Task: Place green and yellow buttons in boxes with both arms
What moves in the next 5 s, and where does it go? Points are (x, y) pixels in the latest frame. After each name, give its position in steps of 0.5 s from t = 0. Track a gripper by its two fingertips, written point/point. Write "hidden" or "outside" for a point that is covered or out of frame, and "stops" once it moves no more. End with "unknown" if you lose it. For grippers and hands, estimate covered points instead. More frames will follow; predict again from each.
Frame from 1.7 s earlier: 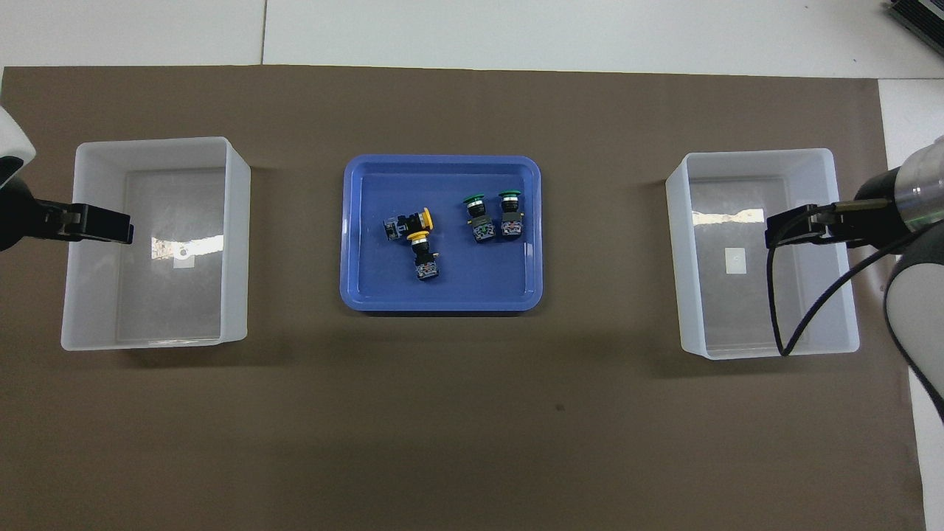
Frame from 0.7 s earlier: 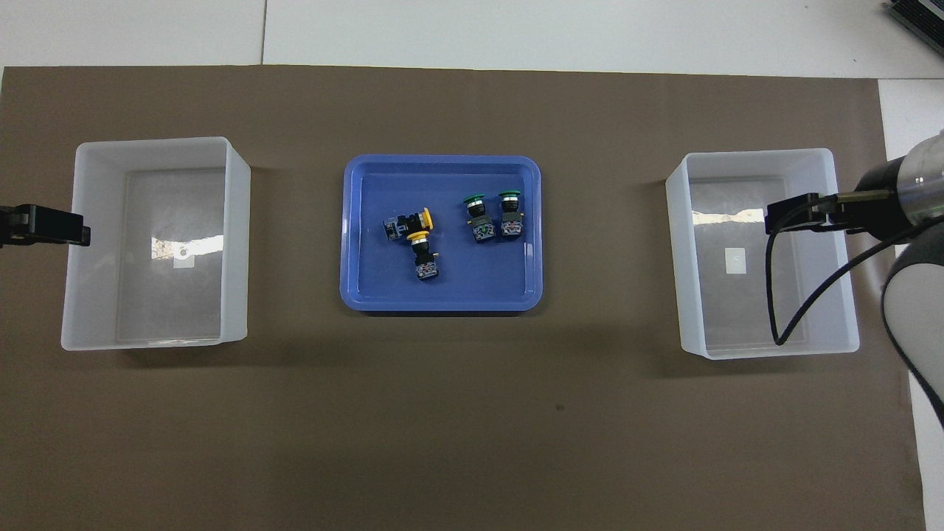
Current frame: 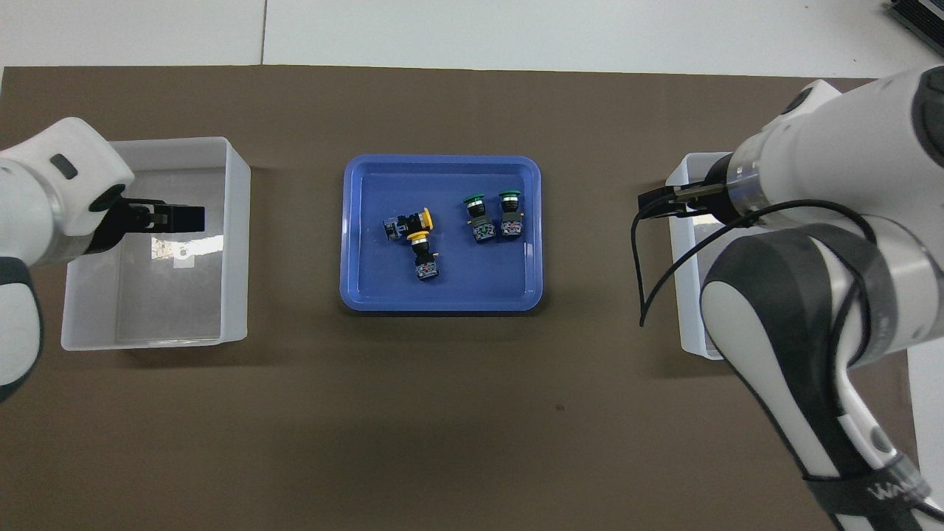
yellow button: (409, 224) (409, 224) (409, 224) (409, 224) (407, 223) (404, 218) (400, 213) (366, 168) (298, 149) (199, 164) (155, 189)
green button: (510, 212) (510, 212) (510, 212) (510, 212) (510, 212) hidden hidden (581, 176) (650, 186) (726, 218) (745, 240)
robot's left gripper: (192, 214)/(118, 209) (328, 199)/(268, 205) (374, 202)/(321, 209) (404, 214)/(355, 221) (403, 214)/(364, 221) (399, 212)/(375, 215) (395, 205)/(373, 208) (362, 155)/(338, 162) (296, 130)/(270, 138) (174, 145)/(142, 149) (147, 184)/(117, 188)
robot's right gripper: (721, 203)/(653, 210) (594, 197)/(547, 203) (551, 200)/(512, 204) (532, 204)/(495, 207) (526, 200)/(491, 203) (528, 207)/(495, 209) (519, 213)/(498, 214) (545, 190)/(521, 189) (677, 183)/(650, 180) (747, 222)/(722, 220) (761, 246)/(738, 245)

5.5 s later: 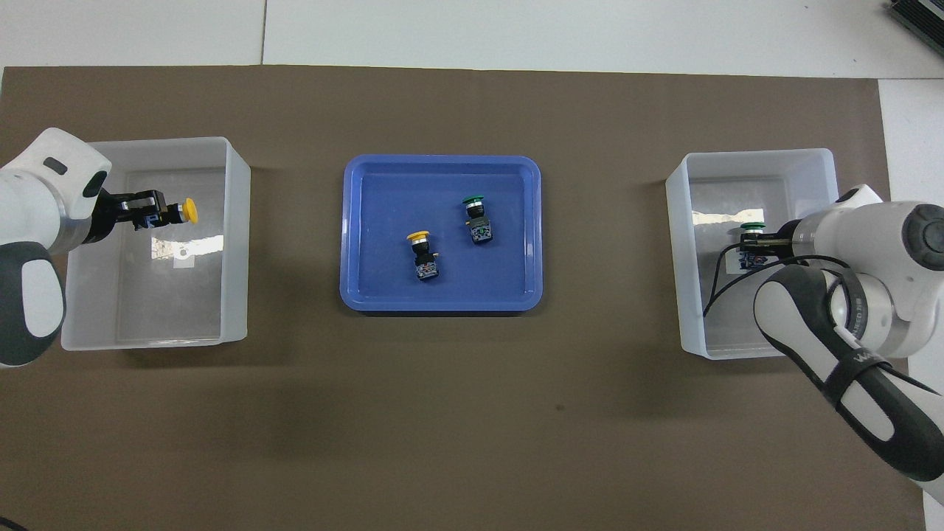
yellow button: (170, 214) (199, 227) (199, 226) (199, 226) hidden hidden (199, 226) stops
yellow button: (423, 255) (423, 255) (423, 255) (423, 255) (423, 255) (423, 255) (423, 255) (423, 255) (424, 255) (423, 254) (416, 236)
green button: (478, 218) (478, 218) (478, 218) (478, 218) (478, 218) (478, 218) (478, 218) (521, 193) (634, 175) (729, 206) (742, 239)
robot's left gripper: (157, 203)/(129, 209) (160, 196)/(127, 203) (161, 186)/(122, 194) (232, 180)/(203, 186) (309, 208)/(293, 212) (361, 220)/(329, 229) (410, 215)/(367, 231) (419, 214)/(375, 229) (432, 231)/(396, 243) (426, 238)/(409, 243) (422, 222)/(407, 228)
robot's right gripper: (765, 246)/(742, 245) (793, 225)/(740, 222) (754, 186)/(696, 187) (647, 182)/(590, 196) (557, 188)/(507, 206) (501, 208)/(454, 226) (496, 226)/(462, 239) (506, 211)/(484, 215) (638, 192)/(613, 191) (742, 220)/(716, 220) (759, 248)/(736, 254)

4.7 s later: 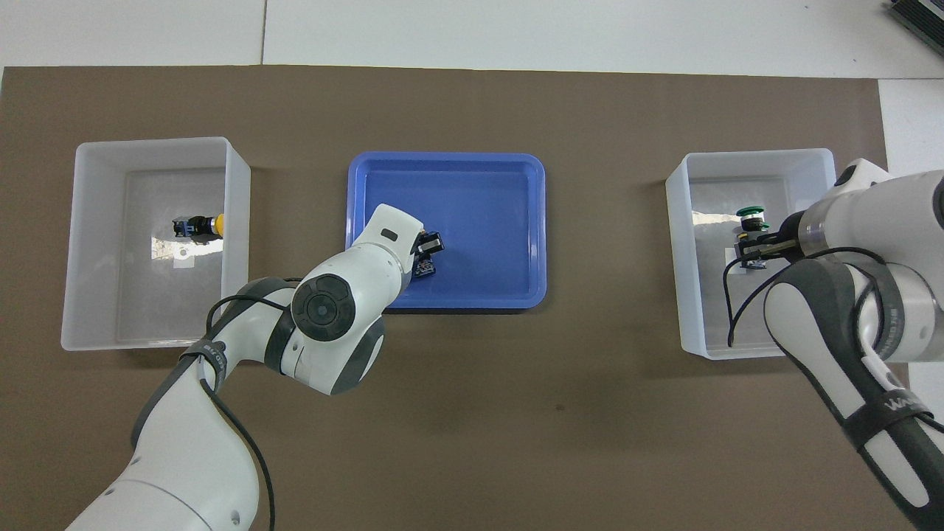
yellow button: (199, 226) (199, 226) hidden (199, 226) (199, 226) (199, 226) (199, 226) (213, 213) (220, 208) stops
yellow button: (422, 254) (410, 220) (353, 173) (259, 180) (135, 181) (80, 182) (108, 194) (140, 241) (147, 260) stops
green button: (754, 232) (732, 245) stops
robot's left gripper: (425, 236)/(409, 242) (412, 200)/(397, 207) (353, 153)/(337, 162) (274, 164)/(254, 172) (136, 158)/(112, 161) (95, 160)/(70, 163) (78, 162)/(50, 165) (82, 161)/(29, 166) (78, 154)/(0, 157) (71, 163)/outside (65, 230)/outside
robot's right gripper: (765, 245)/(741, 250) (745, 255)/(724, 261) (749, 252)/(719, 260) (771, 238)/(720, 251) (852, 206)/(784, 209) (900, 201)/(821, 201) (909, 217)/(827, 217) (909, 227)/(827, 227) (885, 232)/(804, 235) (893, 246)/(812, 247) (897, 248)/(817, 248)

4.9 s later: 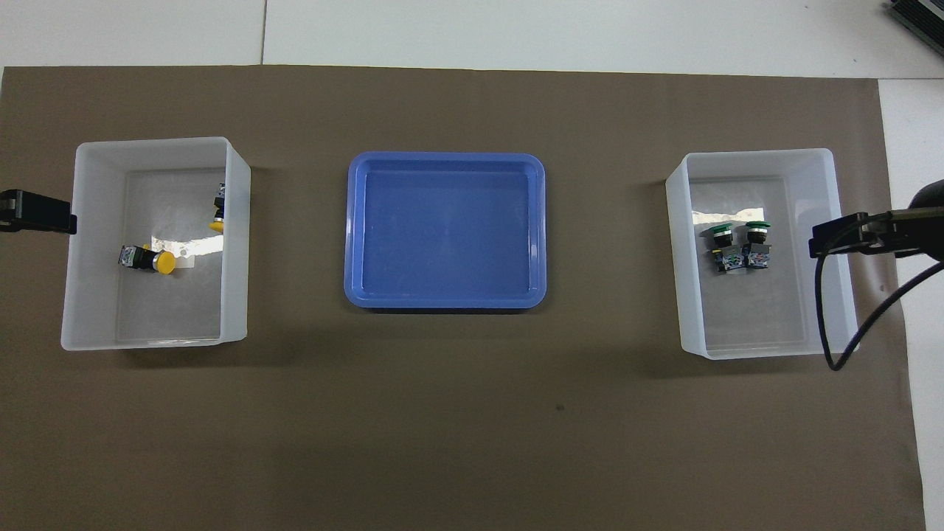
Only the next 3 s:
robot's left gripper: (65, 224)/outside (70, 237)/outside (75, 230)/outside (76, 230)/outside (107, 234)/(27, 239) (120, 234)/(40, 239) (123, 235)/(44, 239)

